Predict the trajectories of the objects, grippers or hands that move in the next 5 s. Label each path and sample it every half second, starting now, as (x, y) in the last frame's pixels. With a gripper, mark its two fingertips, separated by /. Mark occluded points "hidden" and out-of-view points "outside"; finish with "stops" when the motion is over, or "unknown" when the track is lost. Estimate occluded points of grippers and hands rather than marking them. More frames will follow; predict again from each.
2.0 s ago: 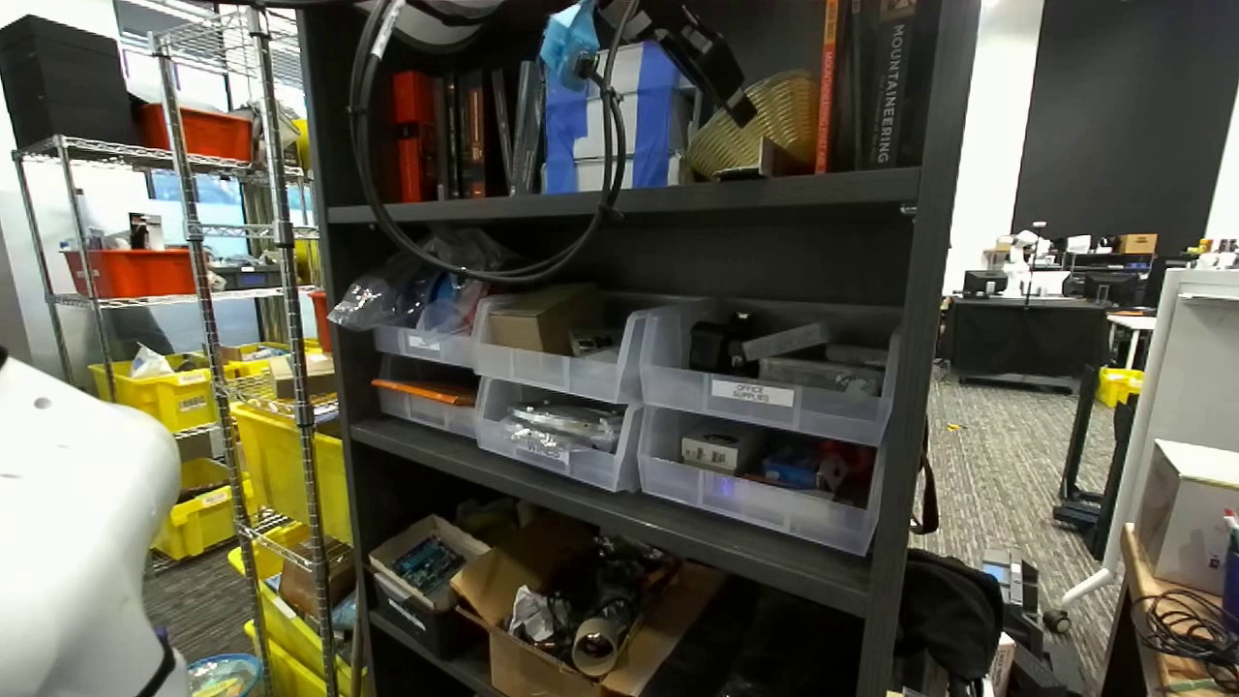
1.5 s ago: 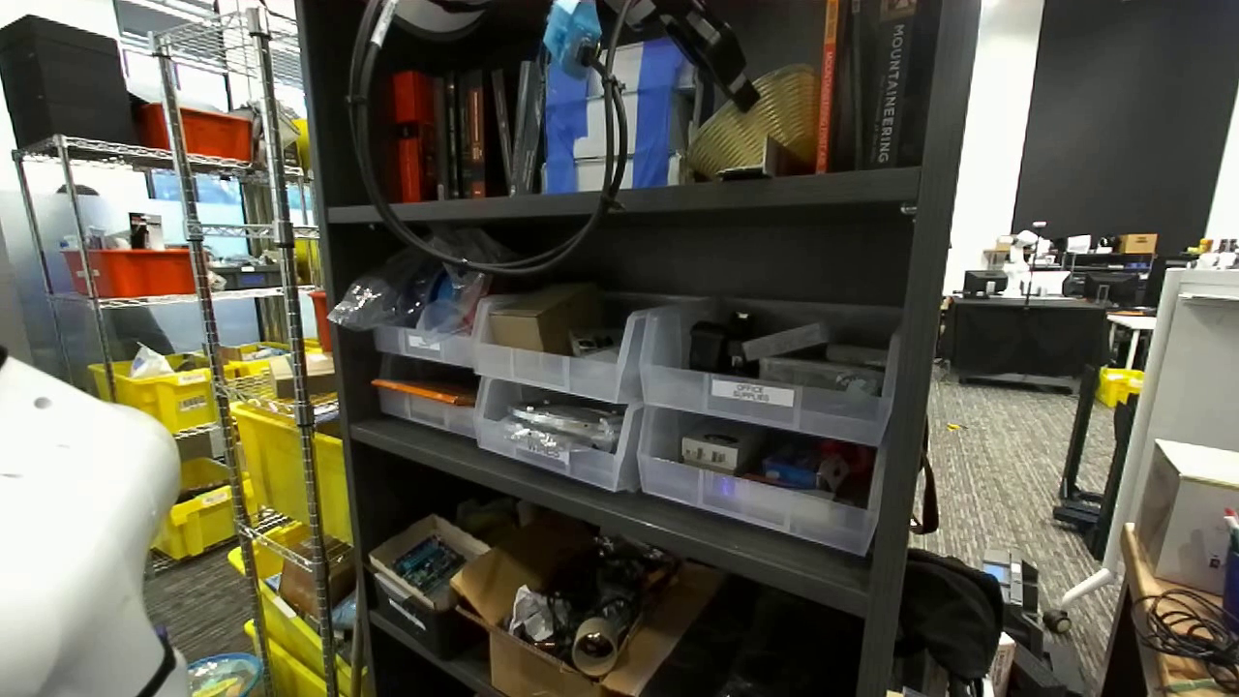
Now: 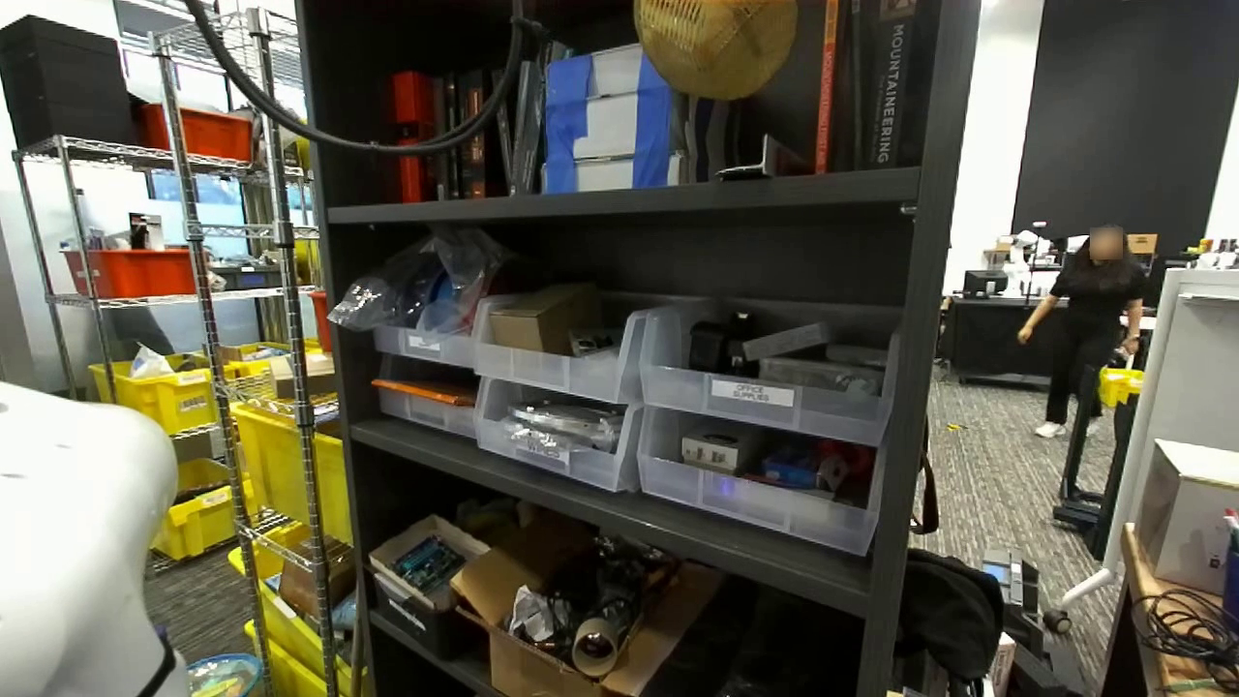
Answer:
yellow wicker basket: (716, 27) (686, 8) (659, 4) (645, 13) (631, 34) (607, 60) (554, 99) (537, 131) (525, 196) (525, 197) (518, 206)
black robot gripper: outside outside outside outside outside (557, 31)/(563, 23) (521, 48)/(527, 41) (519, 117)/(521, 110) (525, 186)/(525, 178) (525, 188)/(525, 180) (518, 199)/(518, 192)

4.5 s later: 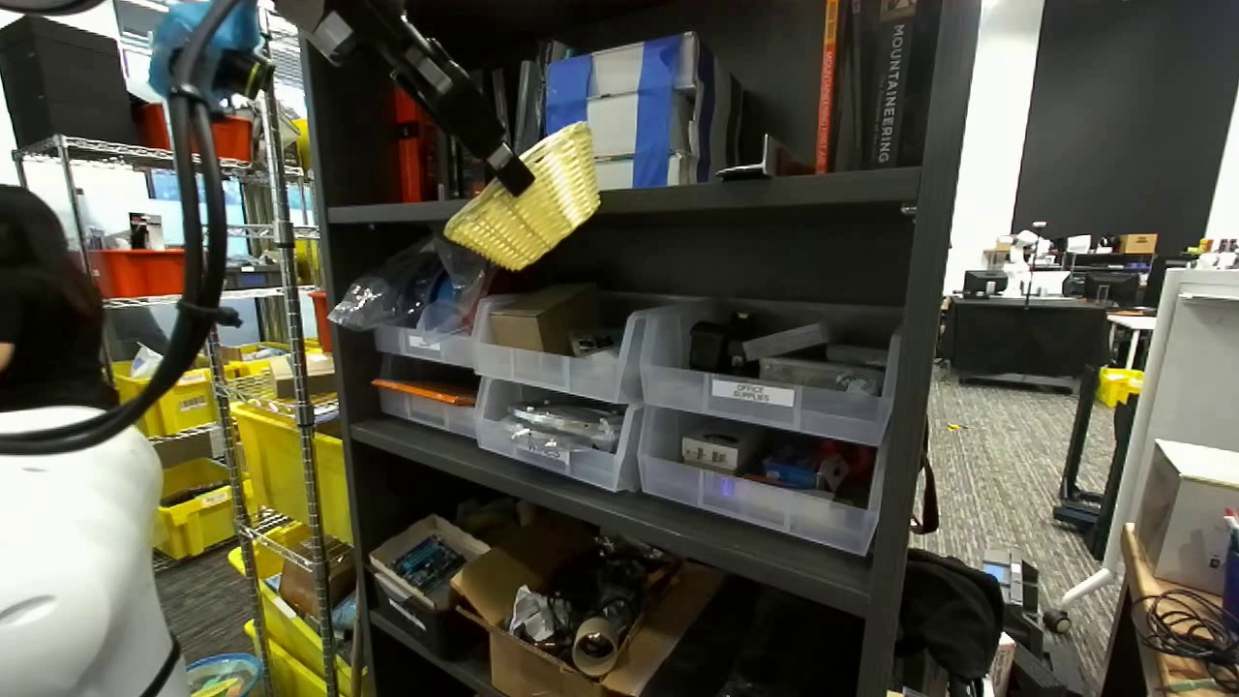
yellow wicker basket: (525, 197) (517, 206) (517, 287) (524, 291) (533, 282) (541, 274) (567, 262) (578, 254) (558, 254) (562, 260) (577, 273)
black robot gripper: (525, 188)/(525, 180) (517, 200)/(517, 193) (491, 256)/(497, 248) (494, 264)/(498, 256) (501, 265)/(503, 256) (509, 265)/(509, 256) (537, 256)/(536, 247) (551, 248)/(550, 239) (530, 244)/(534, 236) (541, 249)/(544, 242) (554, 259)/(556, 252)

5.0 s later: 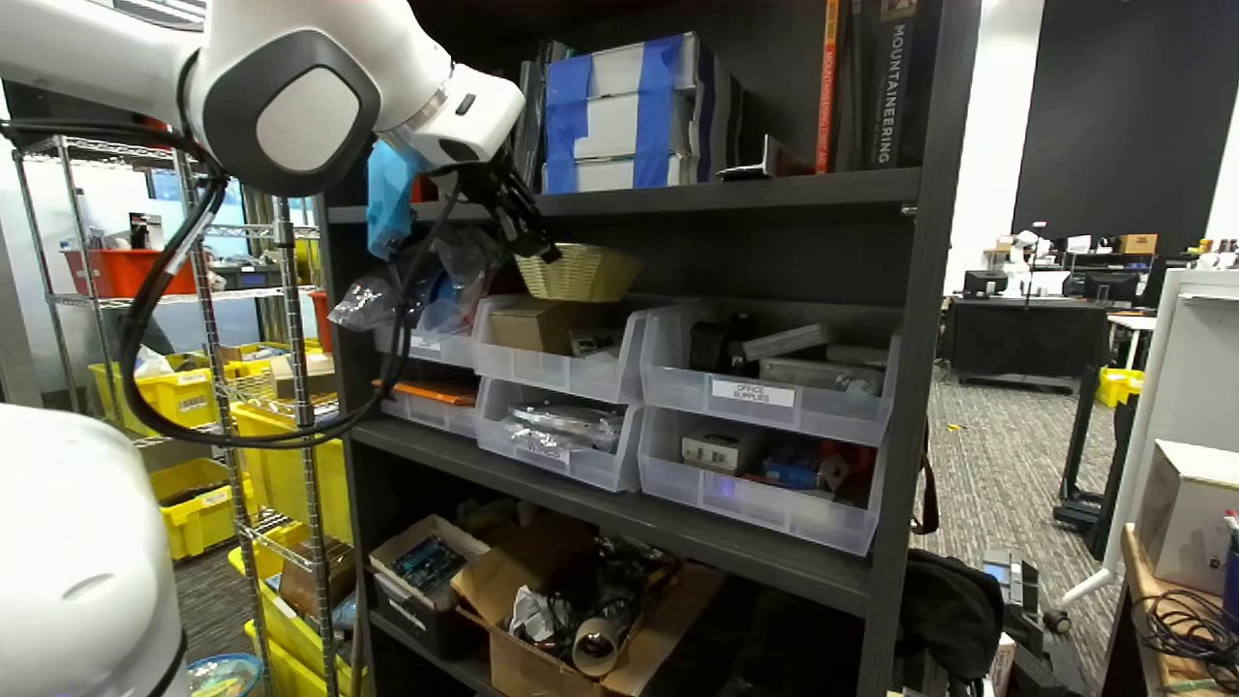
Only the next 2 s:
yellow wicker basket: (577, 273) (579, 294) (581, 315) stops
black robot gripper: (554, 259)/(556, 252) (546, 265)/(542, 254) (537, 270)/(528, 255) (474, 307)/(459, 292) (473, 271)/(456, 277)

